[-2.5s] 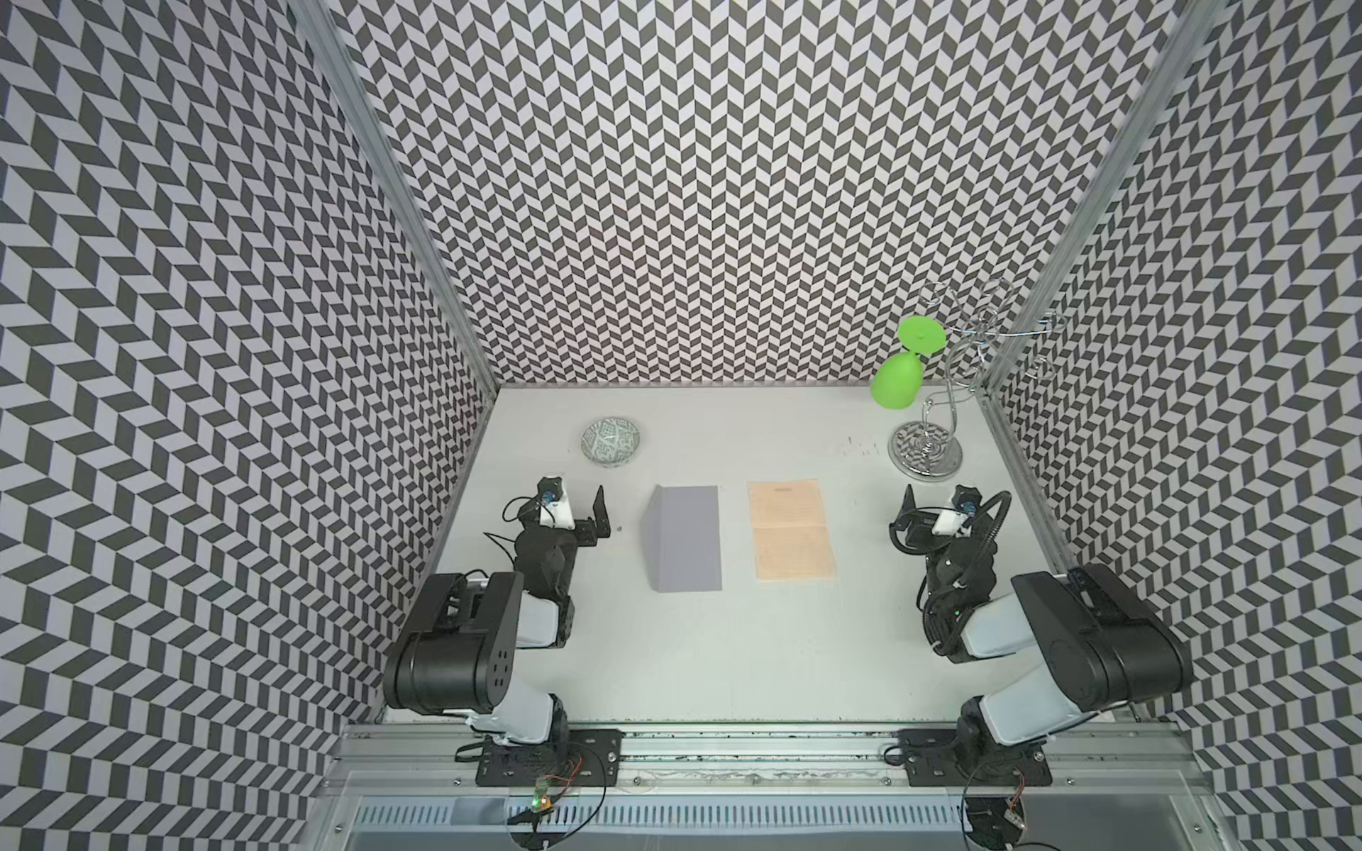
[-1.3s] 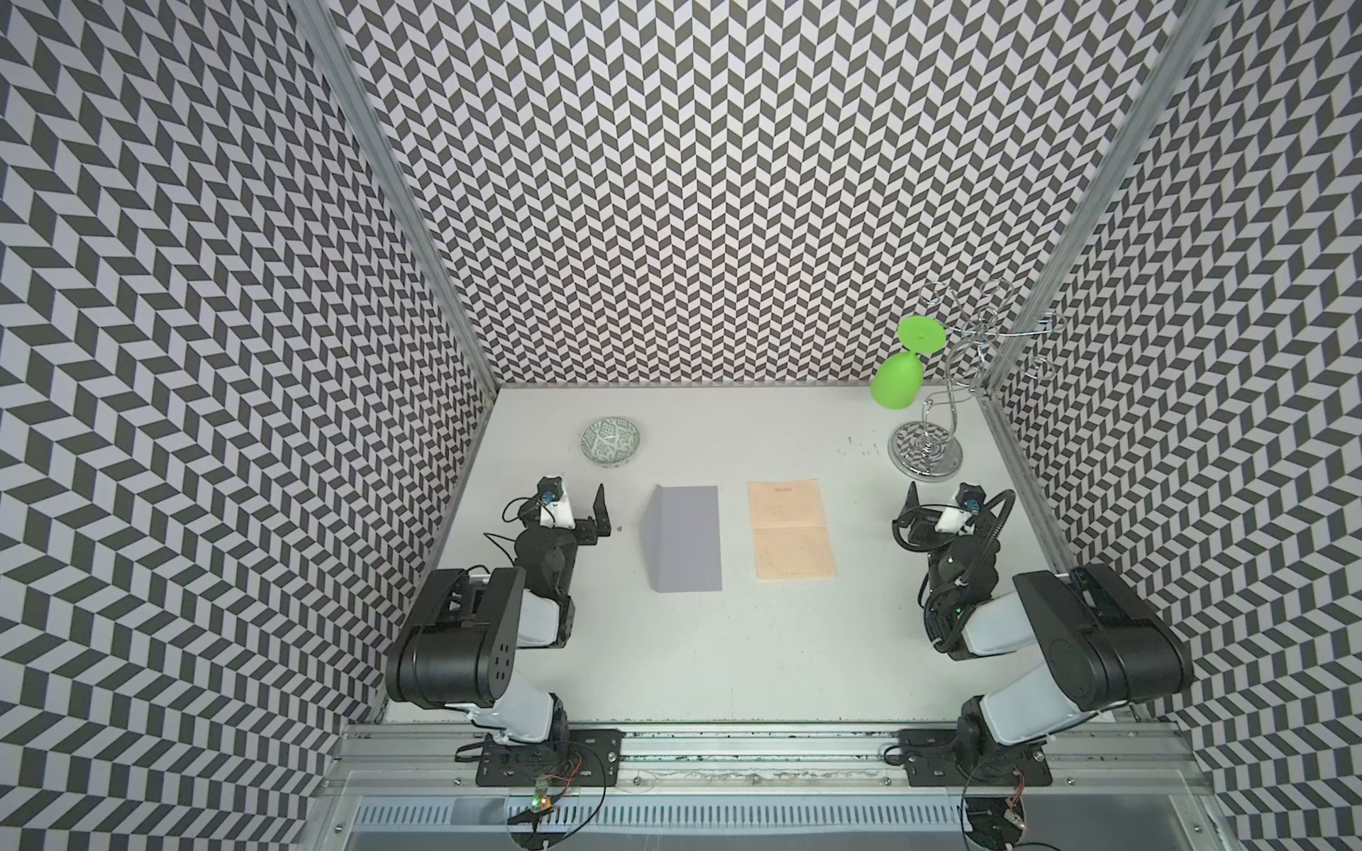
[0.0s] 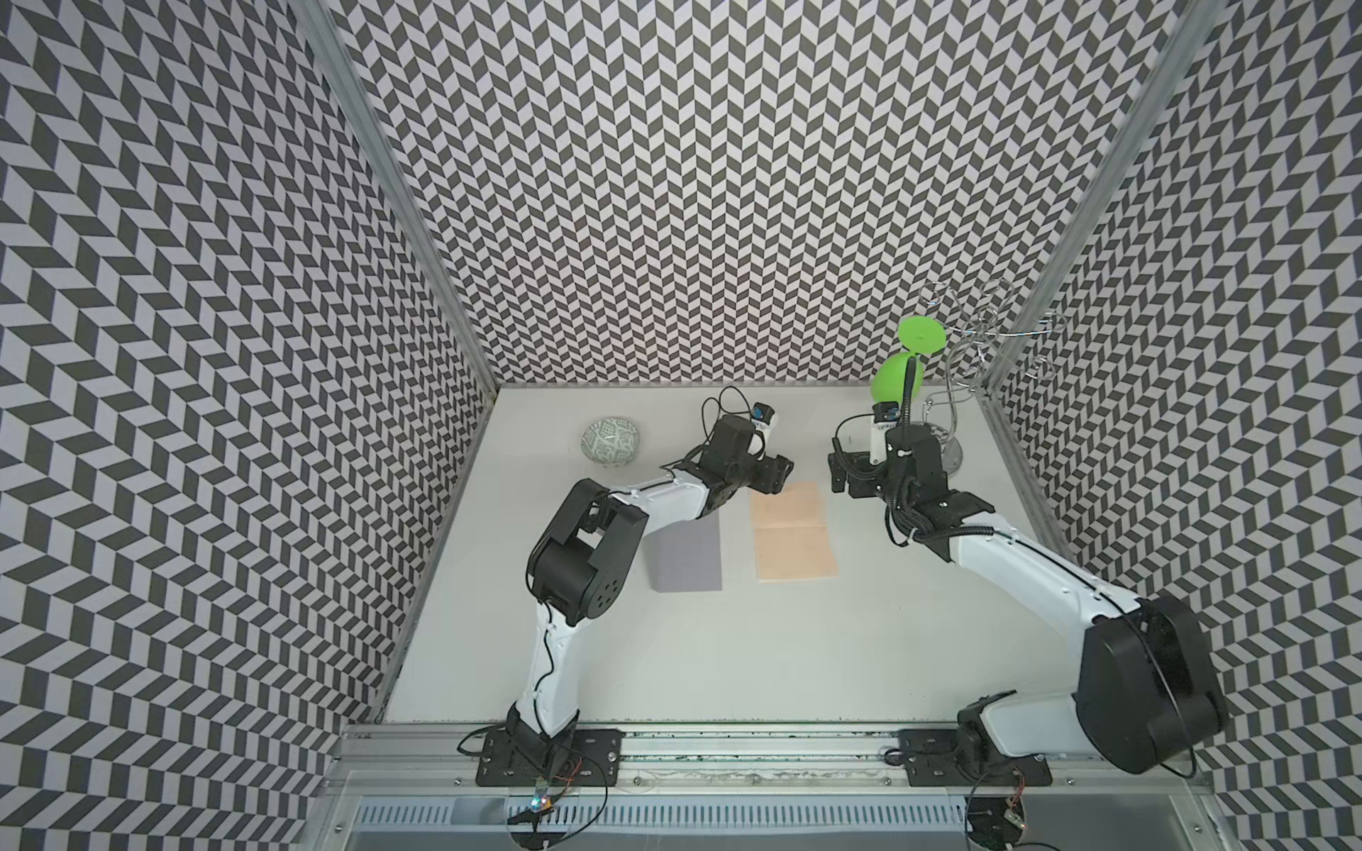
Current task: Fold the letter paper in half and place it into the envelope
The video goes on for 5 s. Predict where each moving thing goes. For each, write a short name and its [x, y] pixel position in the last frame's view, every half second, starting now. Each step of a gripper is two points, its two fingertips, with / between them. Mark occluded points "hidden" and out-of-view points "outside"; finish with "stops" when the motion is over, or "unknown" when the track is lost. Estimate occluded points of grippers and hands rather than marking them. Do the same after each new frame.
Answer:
peach and cream letter paper: [790, 530] [790, 529] [790, 527] [790, 525] [789, 526] [788, 528] [790, 531] [787, 537] [764, 549] [741, 559] [745, 556]
left gripper: [790, 468]/[777, 491] [799, 486]/[787, 507] [798, 491]/[785, 511] [798, 492]/[785, 511] [798, 494]/[785, 513] [799, 495]/[787, 514] [807, 501]/[793, 520] [804, 496]/[789, 517] [760, 457]/[750, 488] [732, 475]/[723, 507] [720, 481]/[711, 511]
right gripper: [830, 457]/[834, 491] [832, 482]/[841, 513] [826, 525]/[831, 556] [821, 572]/[812, 607] [821, 562]/[807, 598] [819, 555]/[802, 591] [814, 557]/[799, 590] [806, 561]/[793, 594] [783, 581]/[778, 616] [764, 597]/[766, 619] [764, 593]/[766, 605]

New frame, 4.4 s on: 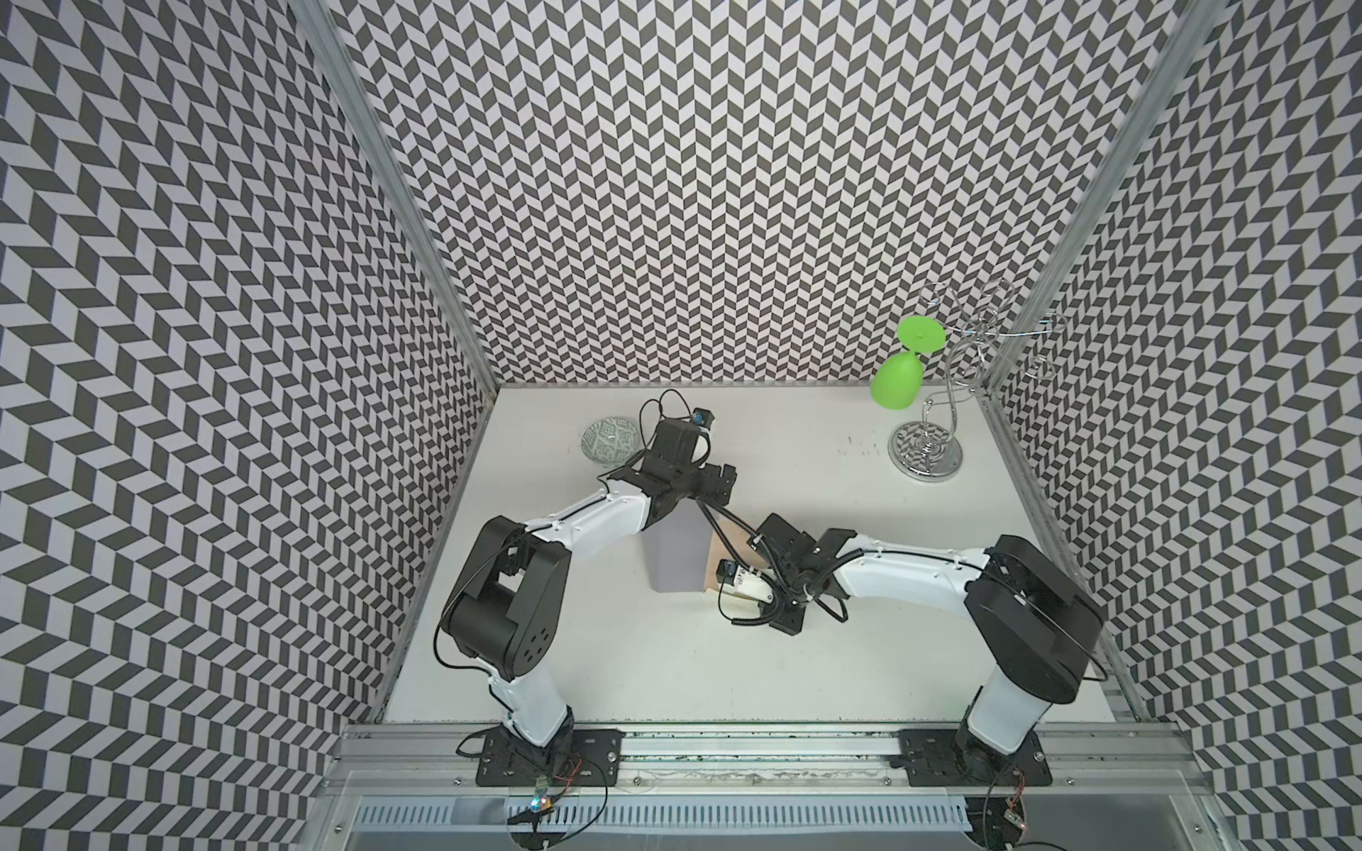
peach and cream letter paper: [741, 560] [745, 557] [753, 554] [765, 539] [776, 530] [784, 535] [788, 539] [781, 545] [781, 545] [785, 540] [791, 540]
left gripper: [734, 474]/[726, 506] [722, 480]/[714, 510] [717, 486]/[707, 516] [726, 494]/[713, 522] [736, 503]/[721, 527] [747, 509]/[732, 531] [753, 516]/[740, 539] [760, 521]/[747, 543] [760, 532]/[747, 551] stops
right gripper: [764, 598]/[766, 621] [764, 594]/[766, 608] [764, 586]/[766, 594] [773, 562]/[776, 570] [784, 548]/[787, 554] [795, 550]/[798, 556] [801, 552]/[803, 558] [794, 557]/[796, 564] [794, 555]/[796, 562] [794, 540]/[798, 547] [822, 491]/[828, 509]

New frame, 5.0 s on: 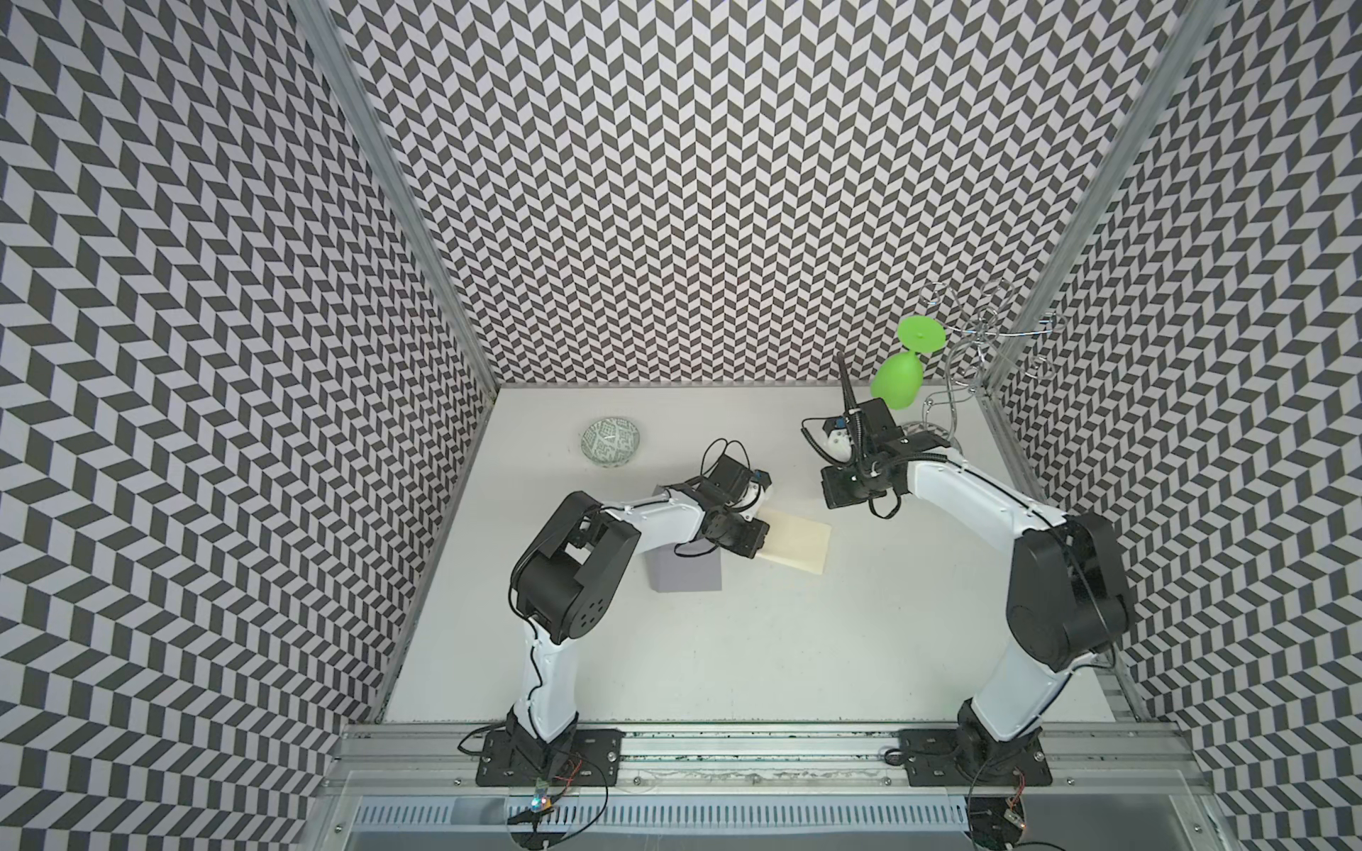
left gripper: [764, 536]/[753, 557] [766, 538]/[758, 557] [768, 538]/[760, 557] [768, 538]/[762, 557] [768, 538]/[762, 557] [768, 538]/[762, 557] [768, 538]/[762, 557] [781, 527]/[771, 545] [801, 473]/[788, 494] [780, 487]/[770, 506] [771, 516]/[762, 533]
right gripper: [824, 487]/[830, 506] [779, 572]/[783, 583] [768, 562]/[773, 572] [774, 554]/[776, 565] [769, 541]/[773, 550] [778, 544]/[782, 553] [802, 531]/[808, 540] [824, 521]/[831, 533] [821, 538]/[828, 547] [809, 556]/[832, 571] [812, 534]/[834, 552]

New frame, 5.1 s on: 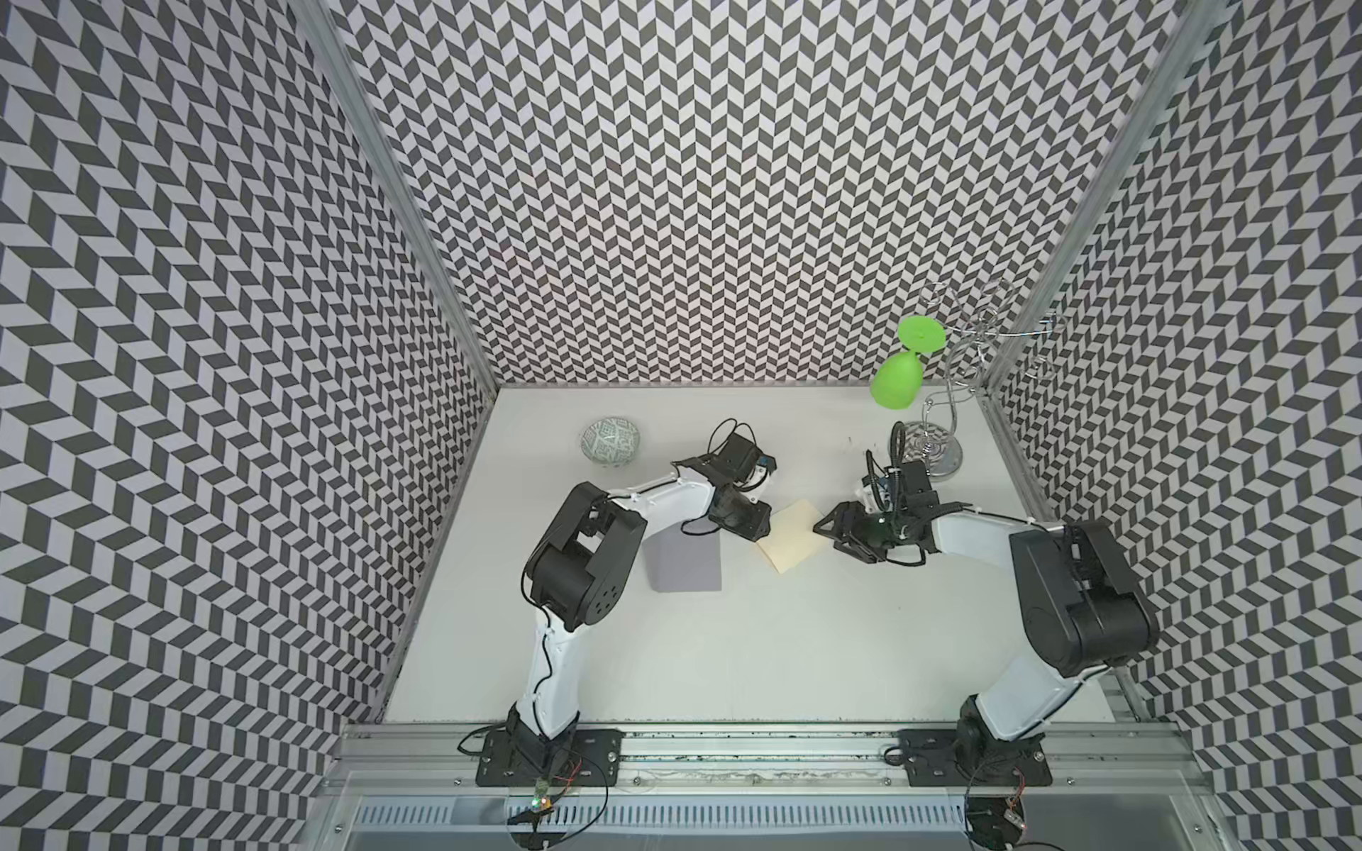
peach and cream letter paper: [792, 534] [791, 534] [790, 534] [790, 535] [793, 543] [792, 547] [787, 540] [785, 553] [787, 568] [785, 549] [785, 545]
right gripper: [813, 528]/[834, 547] [812, 523]/[831, 543] [816, 530]/[836, 549] [812, 522]/[831, 542] [806, 518]/[825, 537] [802, 517]/[821, 534] [779, 521]/[800, 534] [783, 540]/[804, 551] [781, 556]/[804, 568] [783, 534]/[804, 551] [783, 532]/[804, 549]

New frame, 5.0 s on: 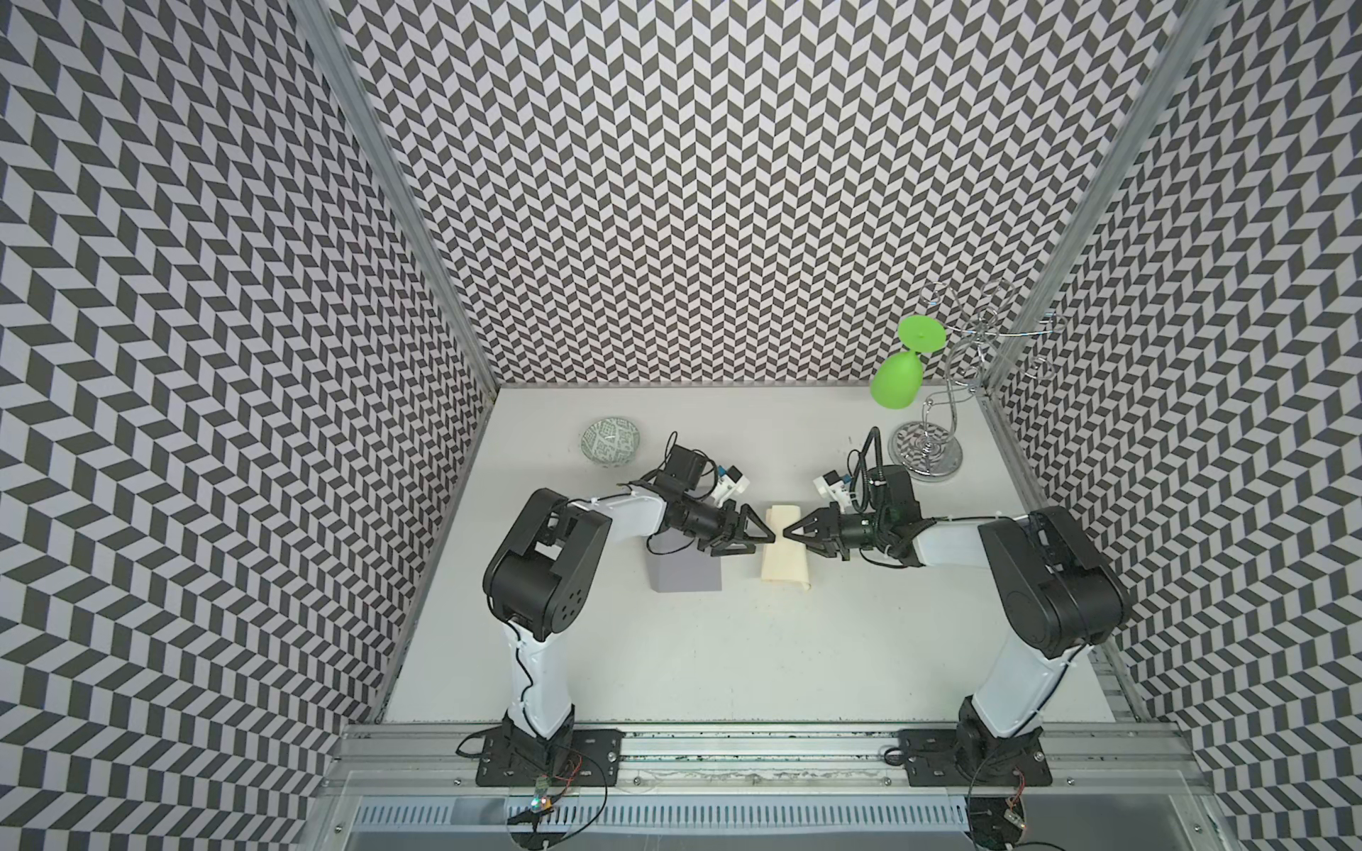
peach and cream letter paper: [785, 545] [783, 543] [783, 542] [783, 540] [768, 525] [768, 530] [773, 536] [773, 536] [785, 474] [781, 496] [780, 497]
left gripper: [775, 538]/[756, 553] [783, 543]/[762, 555] [779, 543]/[767, 550] [775, 543]/[768, 549] [760, 528]/[756, 534] [760, 532]/[756, 536] [758, 539]/[756, 545] [756, 538]/[751, 542] [693, 473]/[689, 481] [656, 512]/[651, 520] [659, 528]/[655, 536]
right gripper: [783, 532]/[804, 549] [779, 528]/[802, 547] [777, 525]/[802, 545] [773, 523]/[800, 547] [783, 521]/[796, 543] [775, 530]/[794, 549] [777, 532]/[799, 546] [779, 530]/[786, 536] [787, 469]/[789, 474] [783, 489]/[785, 494] [780, 491]/[783, 495]

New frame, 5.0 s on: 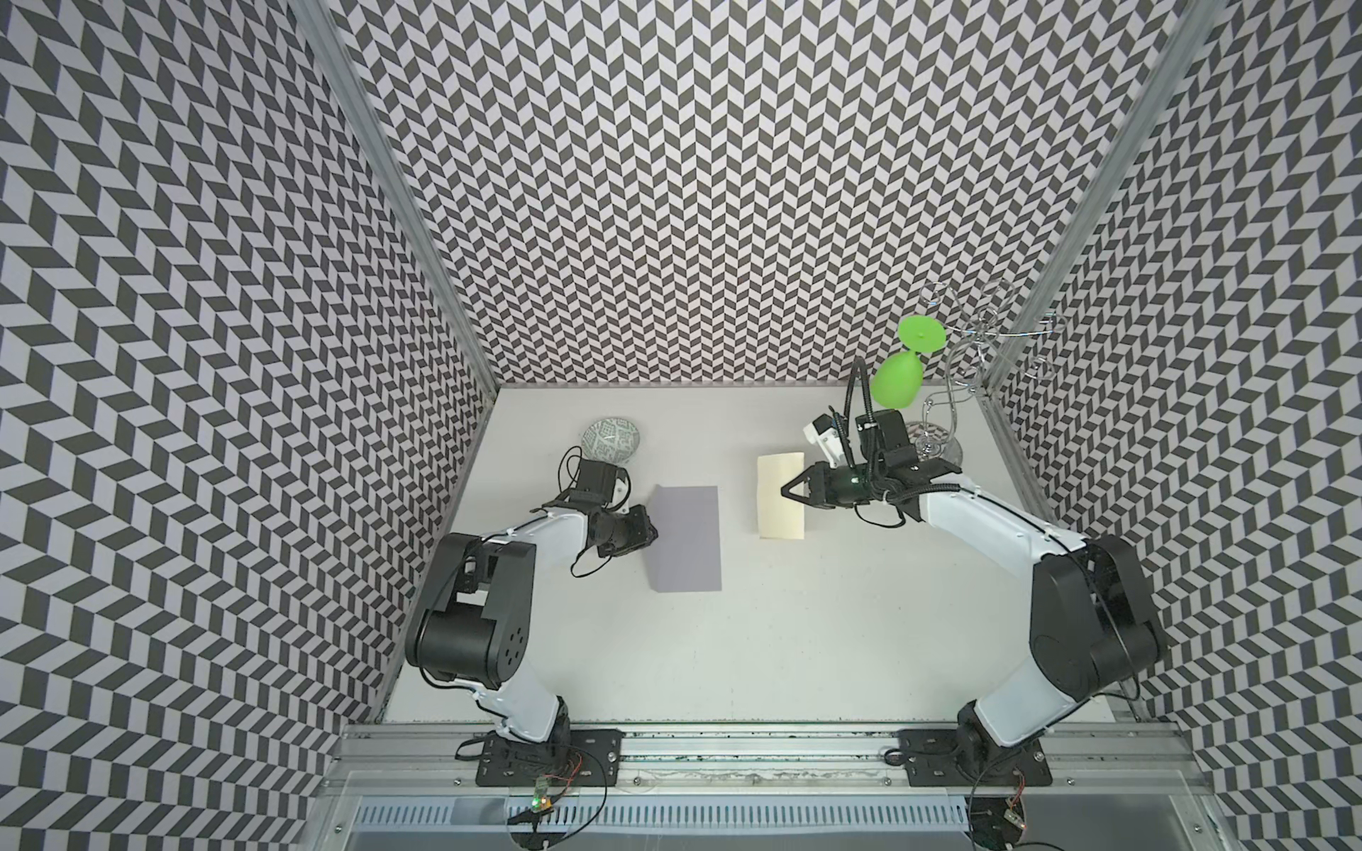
peach and cream letter paper: [781, 496] [760, 516] [742, 538] [734, 560] [742, 560] [755, 558] [765, 559] [777, 566] stops
grey envelope: [683, 538] [704, 513] [726, 499] [754, 547] [765, 562] [771, 569] [774, 570] stops
left gripper: [658, 530]/[653, 538] [683, 498]/[677, 506] [712, 476]/[705, 485] [759, 511]/[750, 524] [767, 521]/[755, 534] [774, 527]/[761, 540] [779, 532]/[766, 544] [783, 536]/[768, 551] stops
right gripper: [781, 489]/[783, 494] [773, 512]/[775, 517] [766, 533]/[768, 540] [760, 543]/[762, 549] [757, 543]/[760, 549] [764, 545]/[766, 551] [774, 551]/[776, 557] [787, 557]/[790, 564] [779, 566]/[781, 572] stops

